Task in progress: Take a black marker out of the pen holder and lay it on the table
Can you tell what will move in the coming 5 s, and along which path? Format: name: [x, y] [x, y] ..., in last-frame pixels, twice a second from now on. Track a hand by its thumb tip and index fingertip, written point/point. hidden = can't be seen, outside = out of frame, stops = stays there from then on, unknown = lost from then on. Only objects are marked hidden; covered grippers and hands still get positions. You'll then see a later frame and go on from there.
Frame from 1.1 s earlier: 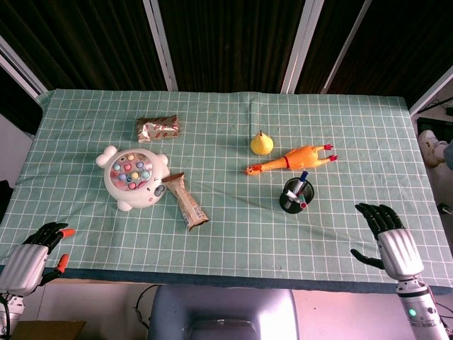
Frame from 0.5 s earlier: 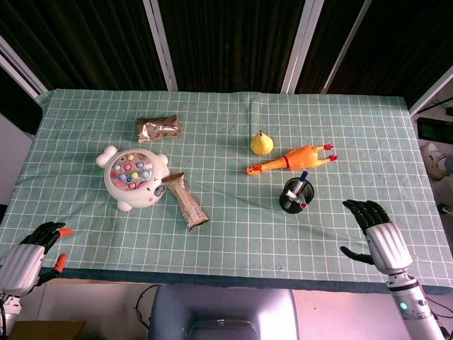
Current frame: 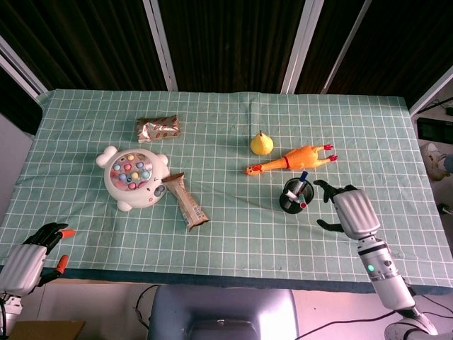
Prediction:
black marker with white barrel: [293, 196] [293, 196] [293, 196] [293, 196] [294, 194] [290, 189] [277, 180] [265, 175] hidden [253, 191] [253, 191]
right robot hand: [318, 221]/[314, 182] [296, 202]/[298, 175] [290, 193]/[286, 179] [289, 192]/[285, 184] [289, 191]/[284, 187] [283, 185]/[280, 181] [265, 176]/[265, 170] [249, 178]/[247, 173] [247, 191]/[240, 174] [267, 195]/[260, 159] [318, 209]/[321, 174]

